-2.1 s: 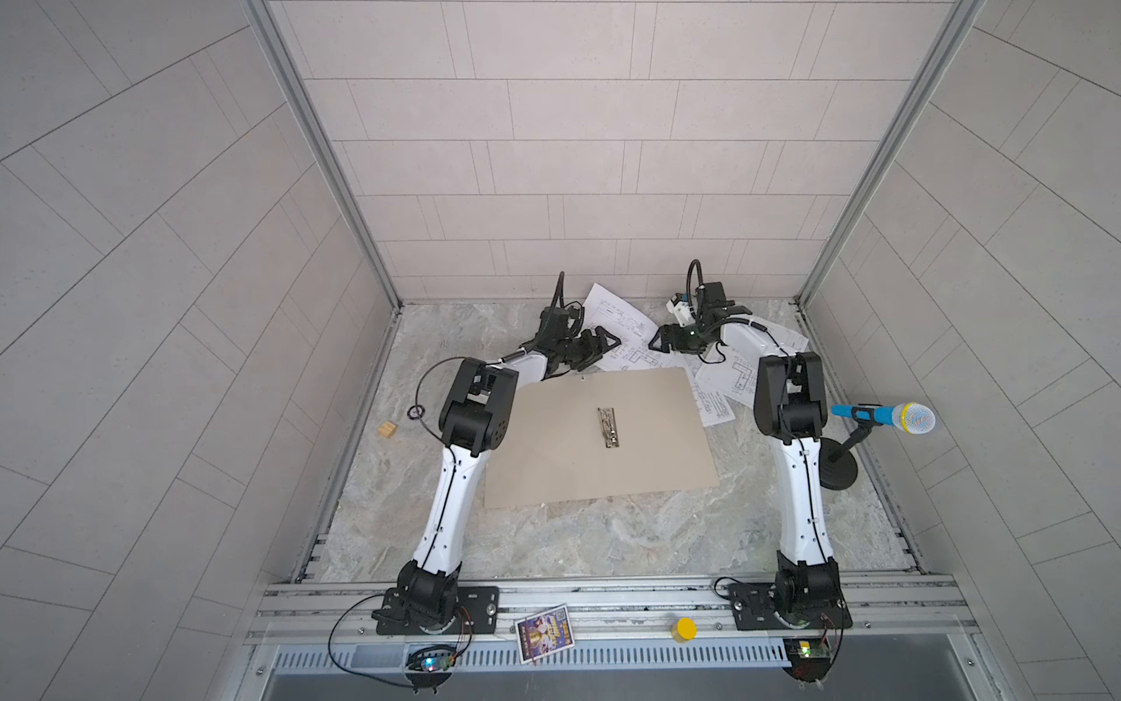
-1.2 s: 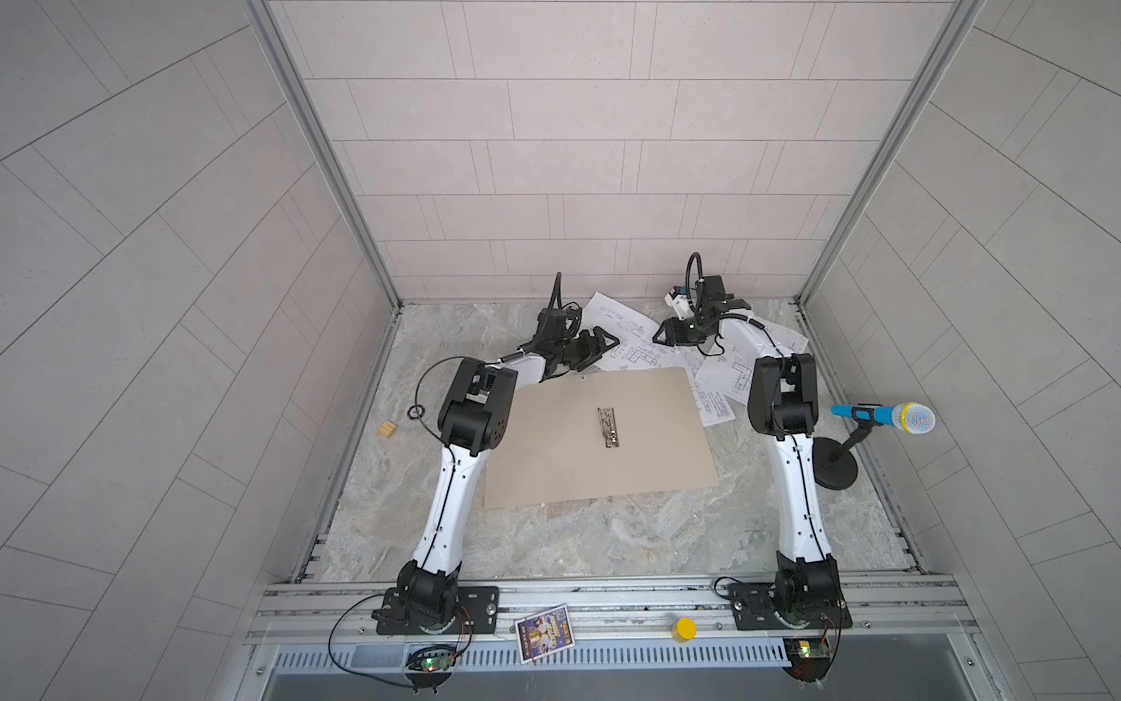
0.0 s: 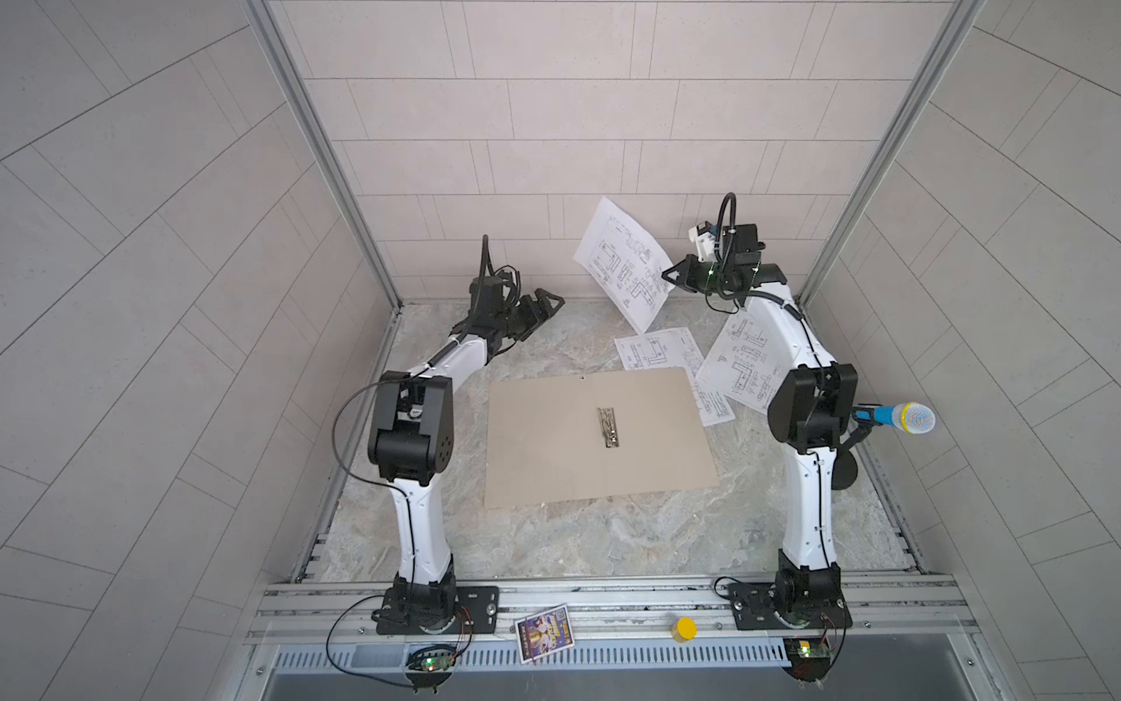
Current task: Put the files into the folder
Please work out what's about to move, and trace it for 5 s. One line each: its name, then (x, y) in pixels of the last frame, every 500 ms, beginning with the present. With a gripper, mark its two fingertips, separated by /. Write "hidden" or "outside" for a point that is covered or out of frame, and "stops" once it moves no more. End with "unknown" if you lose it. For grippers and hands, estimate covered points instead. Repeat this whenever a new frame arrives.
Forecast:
white sheet with technical drawings: (624, 265) (634, 296) (634, 376) (633, 396) (636, 401) (631, 395) (626, 393) (625, 393) (628, 393) (631, 398) (631, 401)
left gripper: (564, 301)/(541, 289) (542, 335)/(516, 326) (559, 373)/(533, 362) (577, 395)/(554, 378) (590, 412)/(573, 391) (596, 407)/(577, 386) (600, 402)/(579, 382) (601, 400)/(580, 382) (597, 402)/(590, 396) (598, 409)/(594, 406) (600, 414)/(591, 407)
right gripper: (662, 275)/(664, 272) (674, 318)/(676, 315) (664, 390)/(666, 386) (659, 415)/(661, 411) (666, 431)/(667, 428) (658, 411)/(659, 408) (656, 412)/(658, 408) (658, 415)/(660, 411) (656, 413)/(658, 409) (654, 402)/(656, 398) (655, 396)/(657, 392)

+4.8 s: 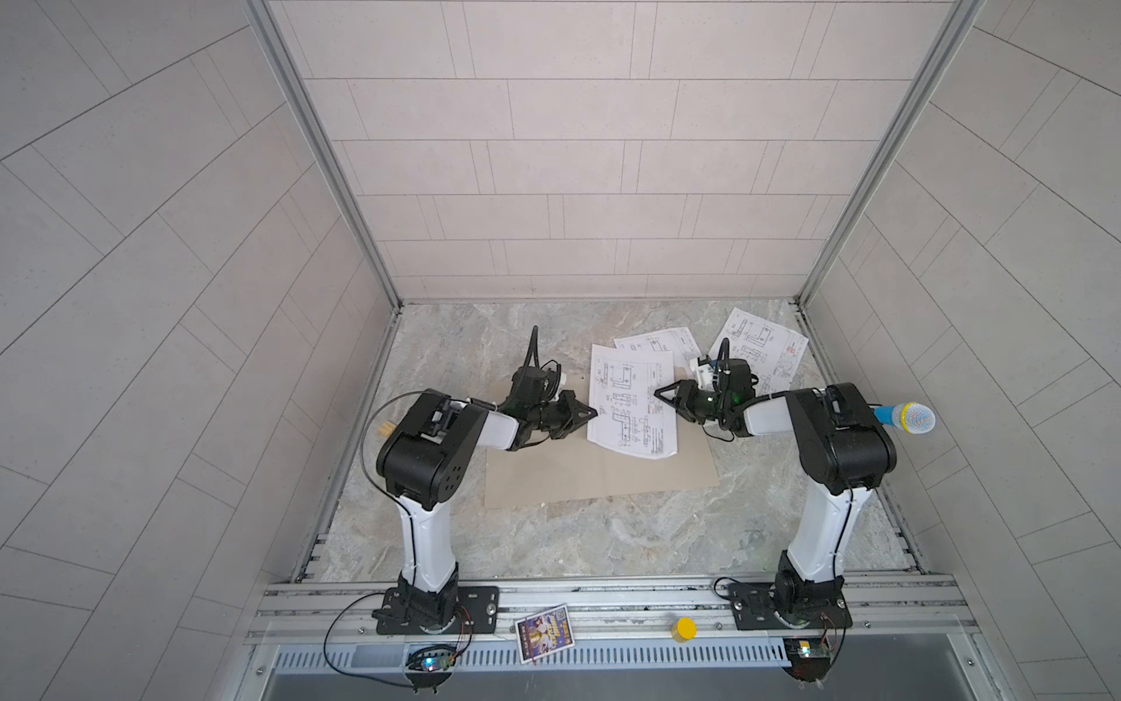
white sheet with technical drawings: (632, 401) (629, 401) (611, 366) (580, 358) (548, 355) (535, 353) (531, 359) (531, 364) (536, 380) (539, 392) (540, 403)
left gripper: (599, 414)/(595, 410) (601, 415)/(585, 403) (551, 408)/(532, 389) (517, 422)/(498, 400) (513, 430)/(493, 408) (516, 428)/(495, 408) (514, 430)/(493, 411) stops
right gripper: (653, 394)/(655, 391) (657, 398)/(659, 394) (631, 358)/(632, 354) (600, 349)/(602, 346) (571, 349)/(573, 345) (557, 346)/(559, 343) (554, 351)/(556, 347) (554, 355)/(555, 352) (556, 370)/(558, 366) (559, 382)/(560, 378) (560, 393)/(562, 389)

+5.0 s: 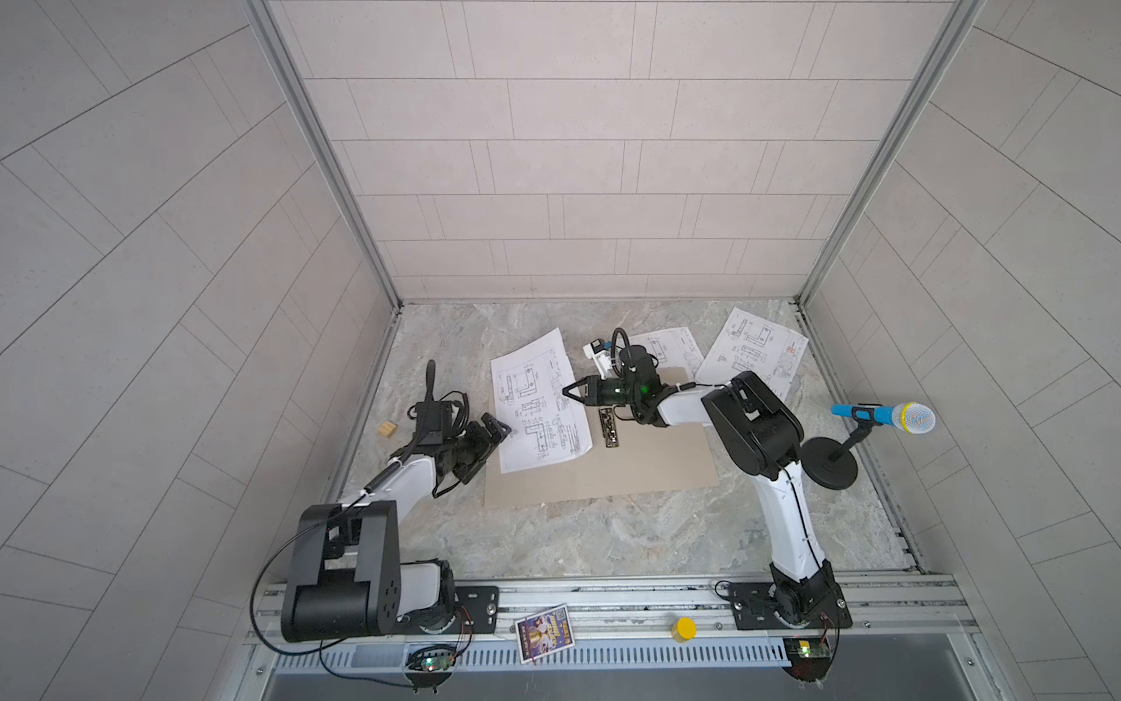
white sheet with technical drawings: (540, 403) (536, 401) (539, 404) (542, 411) (545, 419) (545, 426) stops
right gripper: (560, 393)/(562, 389) (559, 393)/(560, 389) (559, 394)/(560, 391) (563, 401)/(565, 397) (567, 408)/(569, 404) (567, 414)/(569, 410) (567, 415)/(569, 412) (567, 418)/(569, 414) (569, 420)/(571, 417) (573, 425)/(575, 421) (573, 428)/(575, 425)

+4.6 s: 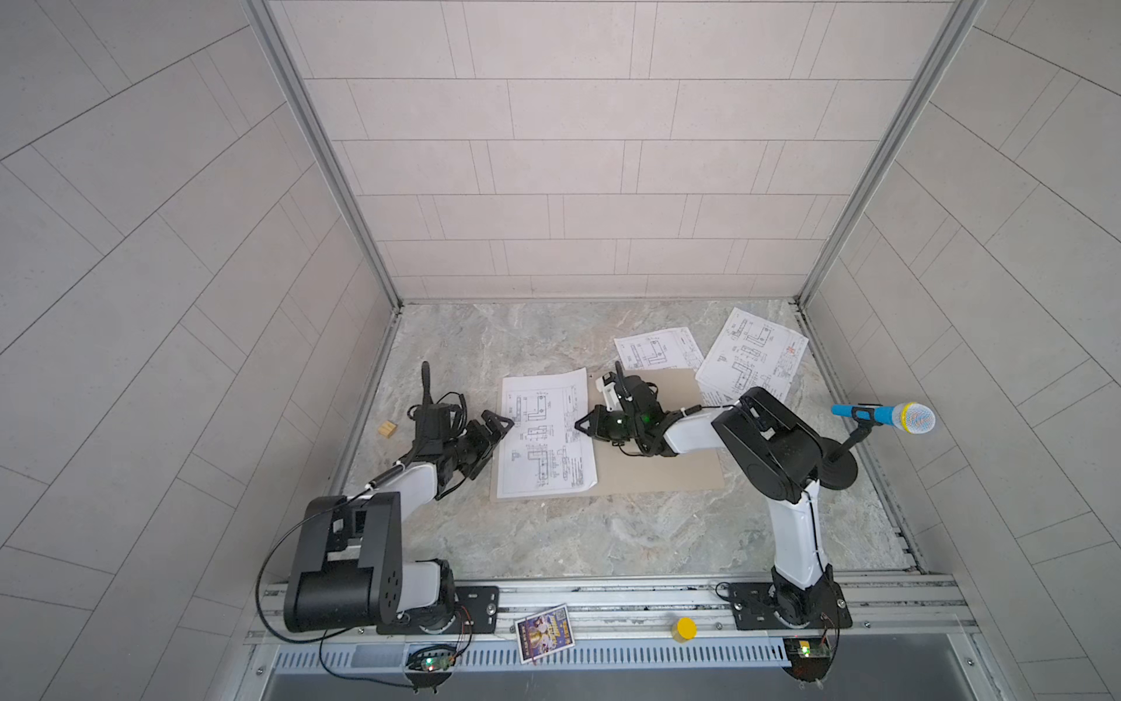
left gripper: (515, 422)/(489, 408) (515, 422)/(489, 408) (514, 422)/(489, 408) (508, 413)/(483, 399) (550, 403)/(538, 395) (592, 402)/(589, 398) (609, 409)/(605, 406) (609, 410)/(605, 407) (609, 412)/(606, 408) (605, 412)/(601, 408) (597, 412)/(594, 408)
right gripper: (575, 426)/(576, 422) (573, 429)/(575, 425) (569, 427)/(576, 423) (567, 416)/(585, 415) (596, 426)/(606, 424) (617, 435)/(620, 432) stops

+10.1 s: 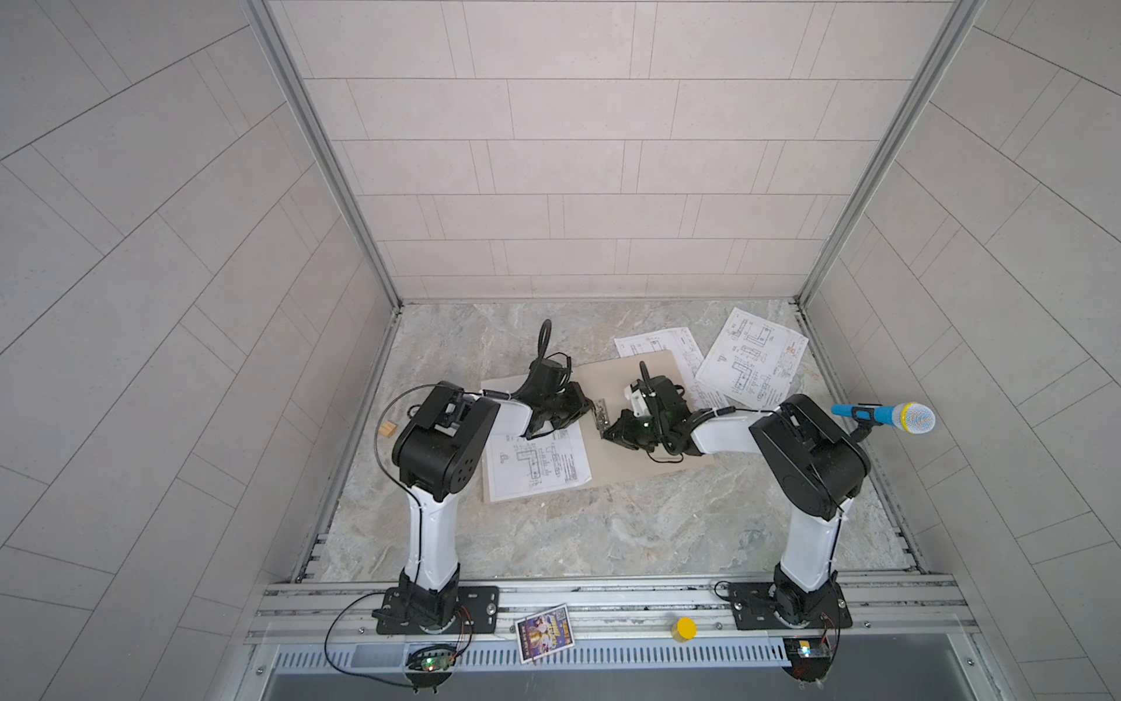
right gripper: (601, 436)/(604, 433) (603, 435)/(606, 431) (606, 433)/(610, 429) (609, 431)/(613, 428) (606, 432)/(610, 428) (603, 433)/(607, 429) (607, 433)/(610, 429) (622, 427)/(625, 424) (614, 430)/(617, 426) (599, 435)/(603, 431) (597, 436)/(601, 433)

